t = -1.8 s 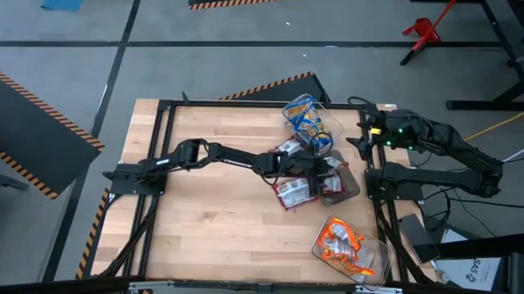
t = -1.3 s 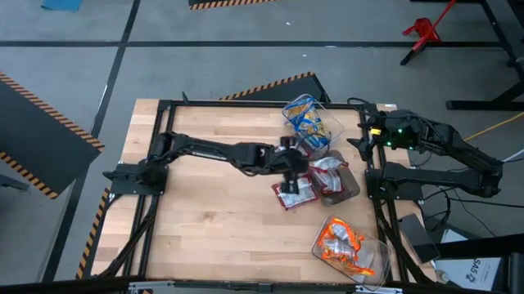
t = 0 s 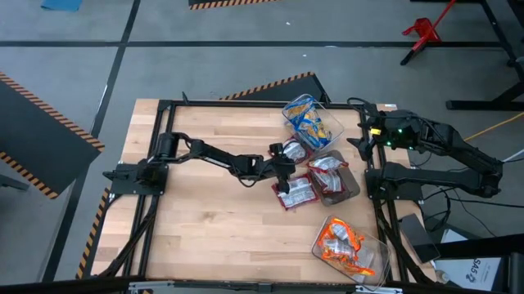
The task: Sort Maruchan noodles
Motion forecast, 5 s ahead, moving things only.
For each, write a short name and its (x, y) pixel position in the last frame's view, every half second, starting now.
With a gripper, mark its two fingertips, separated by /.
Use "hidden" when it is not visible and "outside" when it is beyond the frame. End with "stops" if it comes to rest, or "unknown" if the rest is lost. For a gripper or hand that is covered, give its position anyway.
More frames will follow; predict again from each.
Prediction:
red noodle packet: (291, 153) (292, 151) (292, 150) (290, 151) (295, 155) (305, 161) (315, 167) (326, 173) (337, 180) (333, 182) (331, 182)
robot's left gripper: (294, 161)/(295, 167) (291, 158)/(293, 165) (289, 159)/(291, 166) (287, 156)/(290, 166) (282, 156)/(286, 164) (284, 162)/(284, 162) (302, 160)/(302, 160) (333, 173)/(333, 173) (341, 180)/(341, 180) (337, 180)/(337, 180) (335, 183)/(335, 188)

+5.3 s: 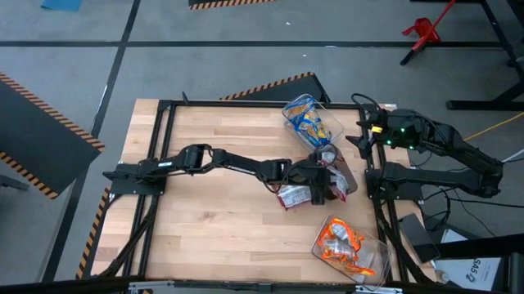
red noodle packet with white label: (295, 192) (295, 192) (295, 192) (295, 192) (298, 193) (297, 189) (302, 184) (308, 180) (319, 174) (334, 168) (335, 172)
robot's left gripper: (336, 175)/(337, 183) (338, 173)/(338, 182) (310, 180)/(309, 189) (298, 198)/(298, 207) (292, 203)/(292, 211) (292, 198)/(292, 205) (290, 201)/(291, 201) (298, 190)/(298, 190) (319, 151)/(319, 151) (336, 153)/(336, 153) (335, 175)/(335, 176)

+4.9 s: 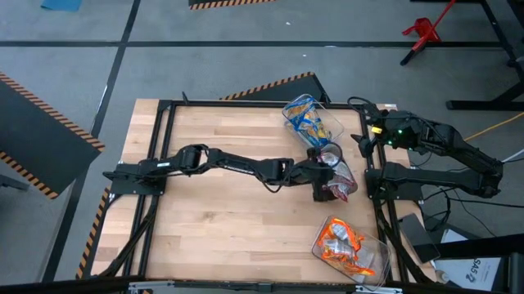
robot's left gripper: (336, 171)/(336, 171) (334, 180)/(334, 183) (331, 169)/(331, 174) (274, 159)/(272, 165) (246, 151)/(246, 155) (219, 150)/(218, 153) (217, 146)/(218, 148) stops
robot's right gripper: (351, 135)/(363, 123) (350, 137)/(361, 124) (355, 130)/(366, 116) (422, 123)/(428, 106) (367, 146)/(365, 132) (354, 156)/(351, 142) (342, 165)/(338, 150) (334, 171)/(330, 155) stops

